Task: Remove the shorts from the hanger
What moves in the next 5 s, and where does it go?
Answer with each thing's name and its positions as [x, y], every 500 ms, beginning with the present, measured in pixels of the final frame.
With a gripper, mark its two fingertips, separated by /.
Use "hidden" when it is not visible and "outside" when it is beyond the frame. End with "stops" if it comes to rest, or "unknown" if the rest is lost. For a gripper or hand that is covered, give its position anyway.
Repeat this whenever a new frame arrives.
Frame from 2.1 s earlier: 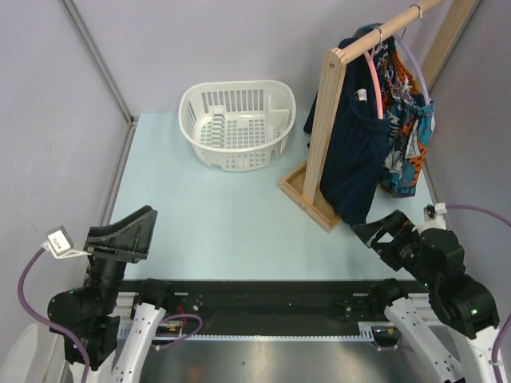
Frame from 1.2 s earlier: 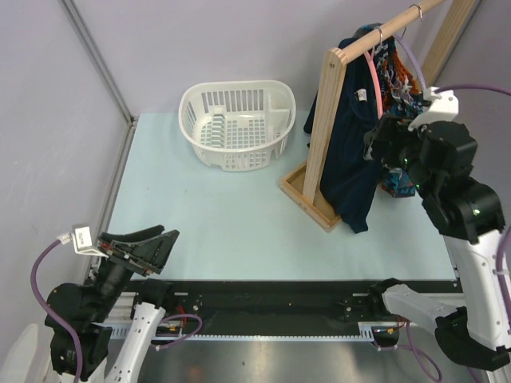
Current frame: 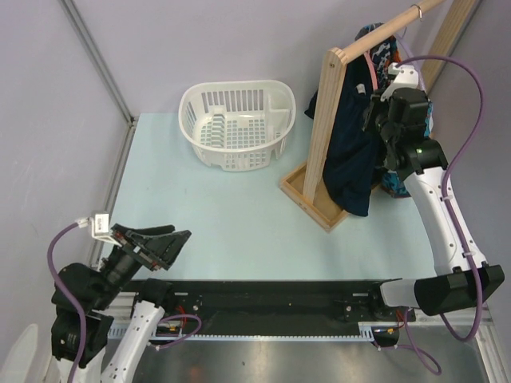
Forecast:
navy blue shorts: [350, 134] [347, 178] [344, 211] [352, 216] [333, 220] [281, 222] [257, 252] [252, 262] [252, 260] [252, 259] [249, 248]
pink hanger: [368, 73] [361, 152] [356, 194] [367, 197] [354, 187] [295, 171] [233, 221] [238, 225] [242, 219] [243, 217] [234, 204]
robot's left gripper: [174, 225]/[189, 229] [212, 236]/[222, 230] [217, 236]/[225, 230] [210, 232]/[220, 228] [210, 231]/[220, 227] [166, 225]/[175, 230] [164, 220]/[177, 226] [201, 205]/[210, 212] [217, 203]/[230, 209] [233, 195]/[245, 199] [239, 179]/[239, 179]
robot's right gripper: [366, 113]/[372, 113] [377, 189]/[383, 190] [365, 242]/[369, 242] [367, 241]/[372, 240] [439, 286]/[441, 280] [333, 227]/[334, 222] [281, 244]/[281, 239] [283, 250]/[285, 246] [283, 243]/[284, 240] [285, 245]/[287, 241] [289, 241]/[298, 229]

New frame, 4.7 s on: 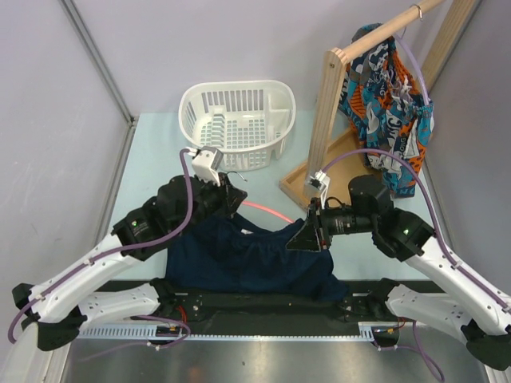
navy blue shorts: [252, 258] [248, 243] [239, 239] [234, 239] [231, 243] [233, 243] [239, 241] [245, 242] [249, 251] [251, 253] [251, 255]
pink hanger: [242, 214] [229, 200] [211, 196] [197, 196] [190, 201] [189, 204] [201, 203] [221, 204] [239, 198] [214, 203] [194, 215]
robot's left gripper: [242, 192]/[246, 193] [223, 171]/[223, 171] [193, 167]/[193, 167] [182, 175]/[182, 175] [169, 184]/[169, 184] [161, 190]/[161, 190] [168, 193]/[168, 193] [186, 190]/[186, 190] [214, 171]/[214, 171] [202, 159]/[202, 159] [168, 185]/[168, 185]
robot's right gripper: [286, 246]/[288, 243] [305, 226]/[324, 220] [289, 217]/[309, 220] [236, 210]/[260, 213] [218, 193]/[242, 199] [221, 199]/[232, 202] [267, 193]/[267, 193] [303, 203]/[303, 203] [283, 217]/[283, 217] [287, 213]/[287, 213] [251, 222]/[263, 222]

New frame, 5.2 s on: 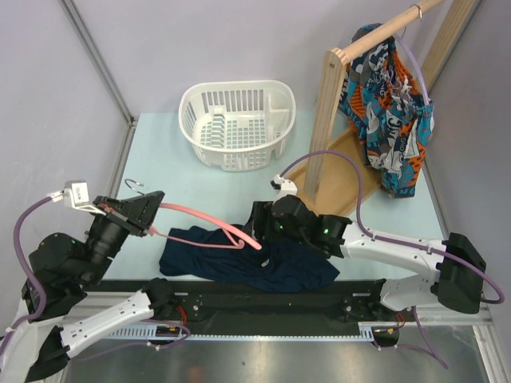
pink hanger: [188, 221] [214, 225] [252, 229] [273, 231] [279, 228] [370, 174] [438, 156] [375, 159] [366, 136] [342, 106] [345, 98]
robot's left gripper: [162, 191]/[162, 191] [198, 189]/[198, 189] [244, 192]/[244, 192] [267, 193]/[267, 193] [244, 184]/[267, 194] [197, 181]/[213, 191] [196, 186]/[212, 194] [202, 189]/[219, 197] [194, 197]/[208, 204] [185, 202]/[199, 208] [186, 204]/[200, 211]
robot's right gripper: [244, 229]/[266, 227] [280, 231]/[306, 228] [321, 256]/[333, 243] [305, 261]/[312, 253] [318, 260]/[319, 259] [404, 247]/[404, 245] [451, 238]/[452, 236] [385, 212]/[388, 211] [367, 177]/[369, 177] [349, 132]/[351, 132] [360, 141]/[362, 140]

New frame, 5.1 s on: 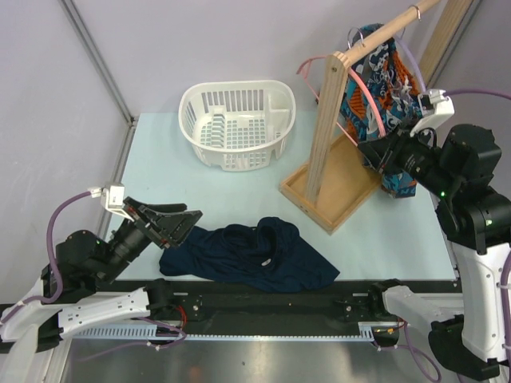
navy blue shorts: [251, 255] [251, 255] [251, 255] [251, 255] [252, 254] [252, 254] [252, 254] [252, 254] [252, 254] [244, 238] [208, 161]
pink hanger: [346, 97] [349, 109] [346, 114] [349, 114] [348, 112] [354, 108] stops
robot's left gripper: [187, 205]/[201, 211] [206, 210]/[229, 217] [224, 249]/[249, 263] [240, 257]/[261, 274] [252, 239]/[252, 239] [253, 197]/[262, 201] [234, 235]/[259, 231] [232, 245]/[251, 224] [248, 245]/[252, 240] [234, 207]/[234, 207] [187, 82]/[187, 82]
robot's right gripper: [360, 144]/[363, 144] [349, 162]/[369, 159] [355, 186]/[385, 183] [355, 200]/[385, 198] [359, 205]/[388, 203] stops

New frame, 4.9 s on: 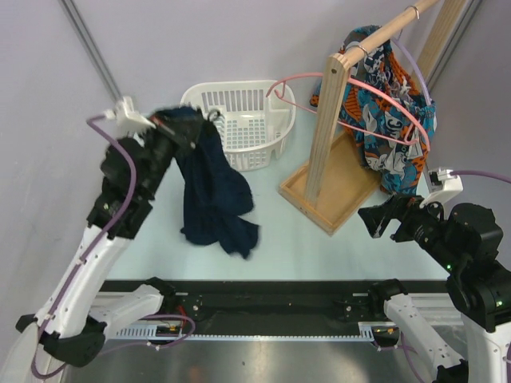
navy blue shorts: [212, 188] [192, 45] [243, 109] [232, 126] stops
teal and orange patterned shorts: [386, 110] [386, 110] [386, 110] [386, 110] [386, 110] [386, 110] [386, 110] [386, 110] [386, 110] [377, 110] [375, 109]
robot's left gripper: [199, 118]/[199, 118] outside [234, 70]/[234, 70] [209, 103]/[232, 95] [188, 112]/[217, 108] [235, 215]/[254, 218] [246, 253]/[262, 260] [237, 257]/[250, 266] [232, 256]/[245, 267] [234, 258]/[248, 272] [235, 259]/[251, 273]
robot's right gripper: [360, 208]/[389, 207] [360, 199]/[390, 200] [357, 188]/[387, 191] [355, 190]/[384, 193] [359, 198]/[388, 202] [357, 222]/[385, 232] [368, 209]/[390, 230] [408, 186]/[416, 213] [444, 128]/[451, 150] [387, 112]/[406, 115] [401, 107]/[404, 107]

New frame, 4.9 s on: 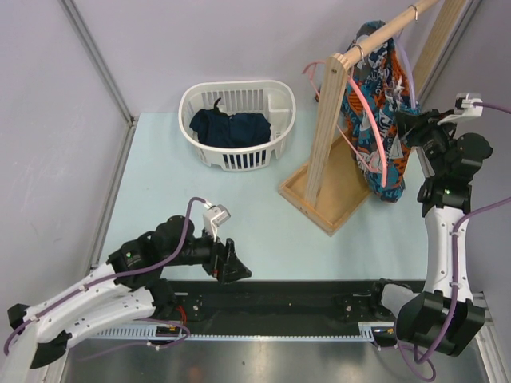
pink hanger: [350, 113] [350, 113] [350, 113] [350, 113] [351, 113] [348, 116] [344, 120] [343, 122] [343, 121] [341, 118] [340, 114]
teal and orange patterned shorts: [377, 110] [369, 107] [368, 127] [419, 155] [455, 100] [373, 74] [277, 165] [269, 237] [274, 251] [296, 234] [290, 224]
lavender hanger: [398, 62] [394, 47] [402, 68] [472, 95] [497, 34] [416, 32] [317, 134] [293, 186] [297, 195] [305, 169] [286, 154]
robot's left gripper: [235, 258]/[251, 273] [236, 259]/[252, 273] [232, 257]/[248, 271] [231, 259]/[245, 273] [227, 257]/[239, 272] [226, 257]/[238, 270] [230, 257]/[243, 269] [227, 254]/[243, 263] [189, 244]/[203, 241] [156, 227]/[169, 220] [194, 161]/[214, 175]
robot's right gripper: [397, 111]/[406, 112] [398, 79]/[401, 79] [408, 93]/[411, 95] [465, 150]/[468, 153] outside [448, 80]/[451, 76] [386, 175]/[384, 168] [351, 223]/[351, 220] [343, 227]/[345, 226] [347, 200]/[350, 198] [329, 176]/[329, 174]

